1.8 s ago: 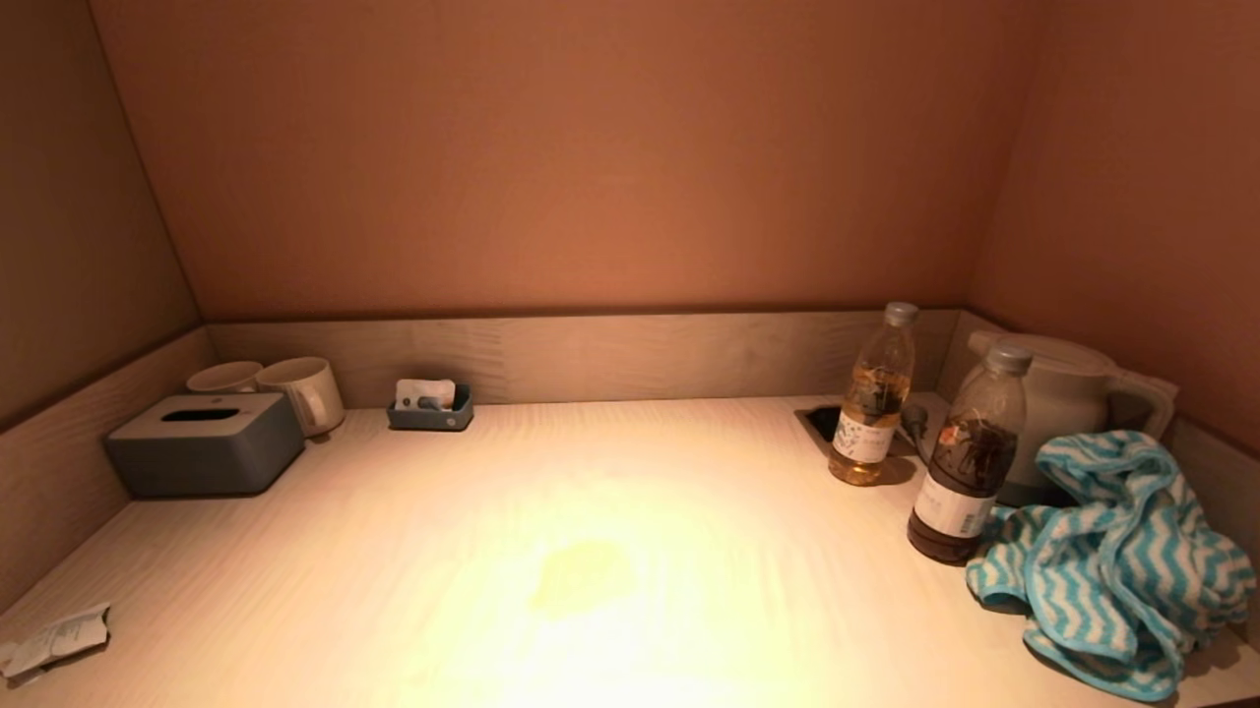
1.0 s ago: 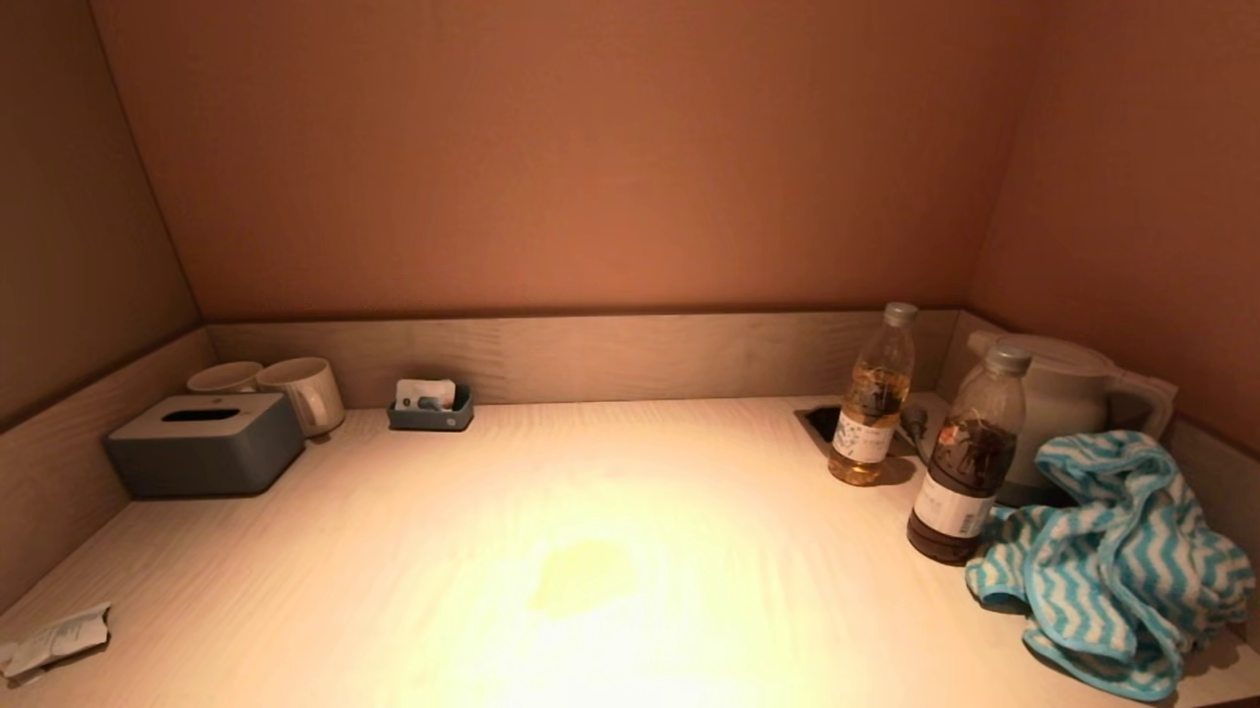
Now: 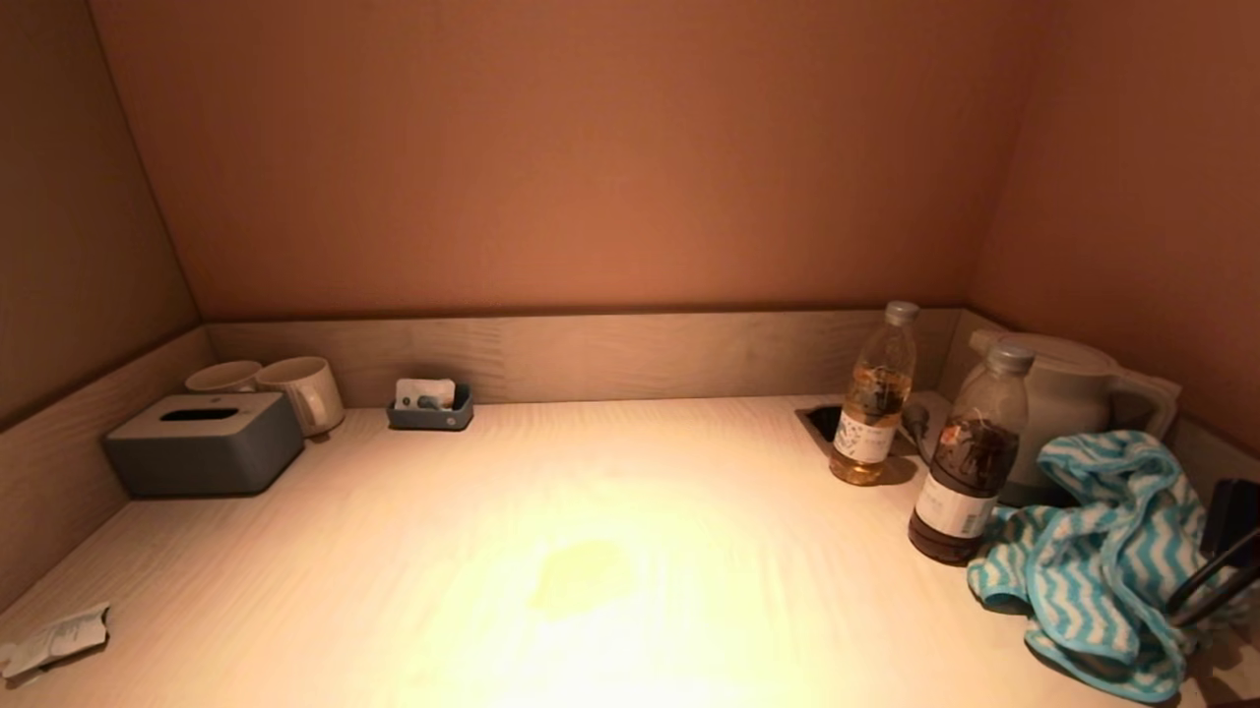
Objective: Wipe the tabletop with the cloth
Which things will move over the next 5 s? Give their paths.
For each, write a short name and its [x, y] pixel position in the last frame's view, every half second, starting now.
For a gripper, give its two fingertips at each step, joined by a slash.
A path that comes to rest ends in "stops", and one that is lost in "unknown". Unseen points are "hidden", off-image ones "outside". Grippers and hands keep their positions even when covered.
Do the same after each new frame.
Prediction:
blue and white zigzag cloth: [1114, 564] [1114, 564] [1112, 564] [1112, 570] [1115, 567] [1133, 548] [1142, 522] [1075, 517] [1009, 512] [891, 499] [765, 484]
robot's right gripper: [1215, 526]/[1216, 527] [1149, 530]/[1204, 547] [1095, 529]/[1199, 562] [1056, 562]/[1168, 601] [1076, 571]/[1137, 593] [1152, 532]/[1160, 535] [1249, 488]/[1258, 488] [1169, 547]/[1176, 544] [1024, 469]/[1028, 467] [859, 433]/[863, 431] [720, 403]/[725, 401]

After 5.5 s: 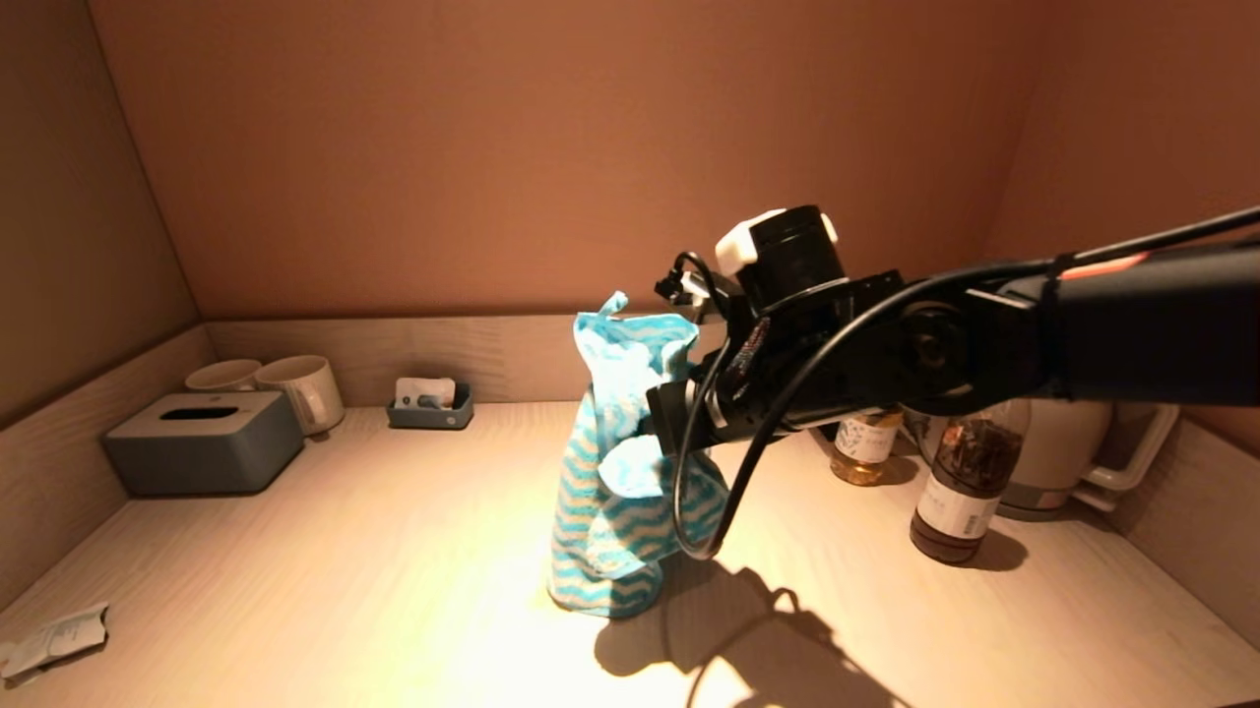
blue and white zigzag cloth: [630, 468] [608, 539] [589, 591] [571, 606] [570, 577] [606, 576] [606, 608] [565, 622] [545, 611] [587, 618] [629, 624]
robot's right gripper: [638, 423]/[643, 421] [602, 514]/[608, 512] [583, 613]/[588, 609] [557, 616]/[563, 612] [556, 578]/[562, 575] [612, 568]/[617, 565] [619, 626]/[625, 622] [542, 635]/[548, 631] [540, 574]/[546, 571] [630, 530]/[636, 529] [661, 607]/[667, 604]

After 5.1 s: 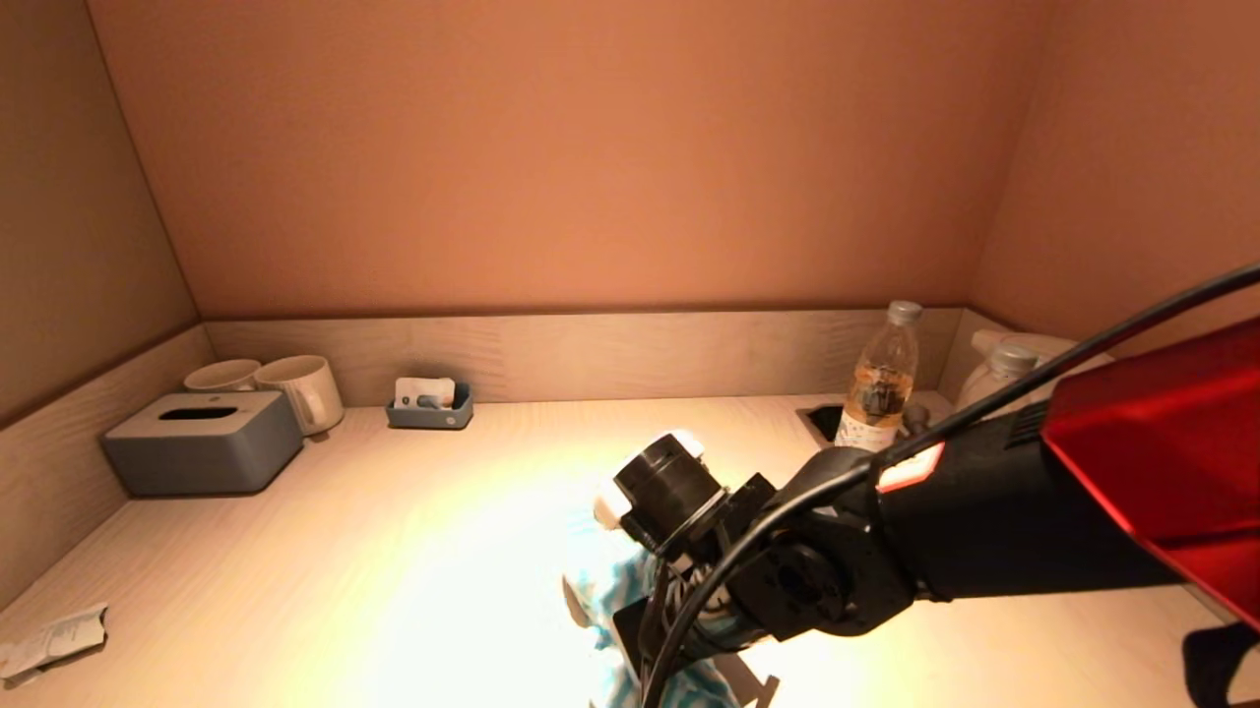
blue and white zigzag cloth: [640, 625] [576, 633] [530, 608] [591, 556] [644, 590] [774, 568] [955, 505] [1091, 493] [1122, 479] [1119, 470] [1112, 476]
robot's right gripper: [643, 629]/[649, 626] [558, 632]/[564, 628] [514, 592]/[520, 589] [603, 554]/[608, 552] [665, 583]/[671, 581] [714, 568]/[721, 564] [936, 469]/[945, 468] [1135, 445]/[1146, 445] [1148, 443]/[1159, 444] [1142, 430]/[1152, 431] [1136, 444]/[1145, 446]

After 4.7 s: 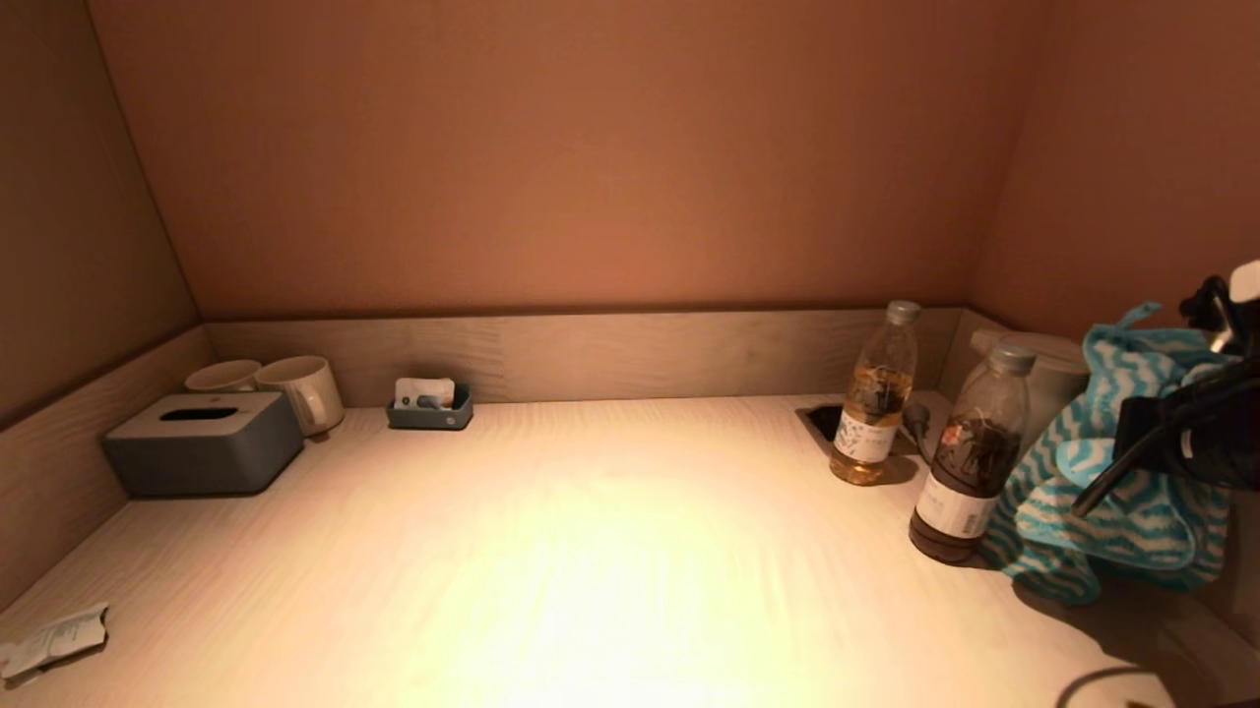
blue and white zigzag cloth: [1114, 470] [1111, 478] [1112, 483] [1114, 486] [1116, 486] [1129, 508] [1118, 539] [1118, 556] stops
robot's right gripper: [1140, 434]/[1150, 436] [1133, 449]/[1142, 451] [1129, 455]/[1138, 457] [1104, 449]/[1168, 461] [1086, 441]/[1199, 462] [1086, 445]/[1222, 468] [1059, 475]/[1192, 501] [1055, 498]/[1183, 530] [1054, 507]/[1181, 540] [1102, 446]/[1248, 480] [1128, 423]/outside

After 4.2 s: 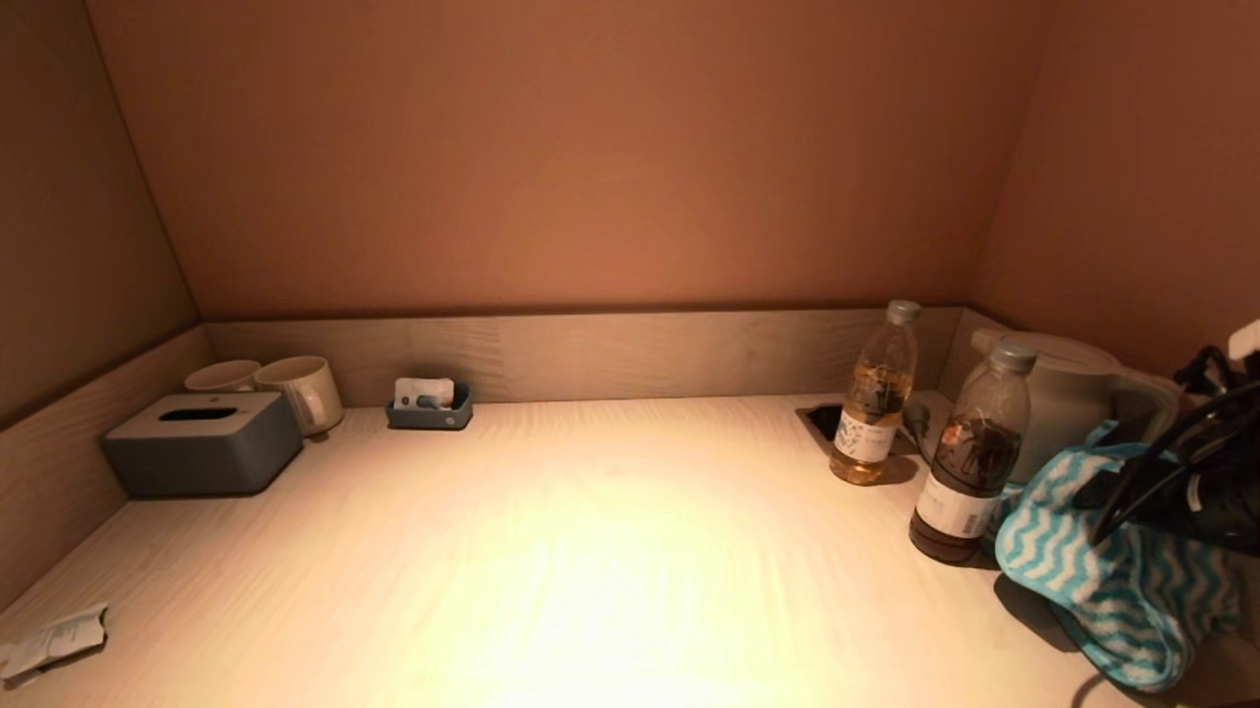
robot's right gripper: [1066, 491]/[1199, 525] [1115, 436]/outside [1138, 409]/outside [1168, 394]/[1237, 403] [1238, 331]/[1239, 331] outside outside outside stops

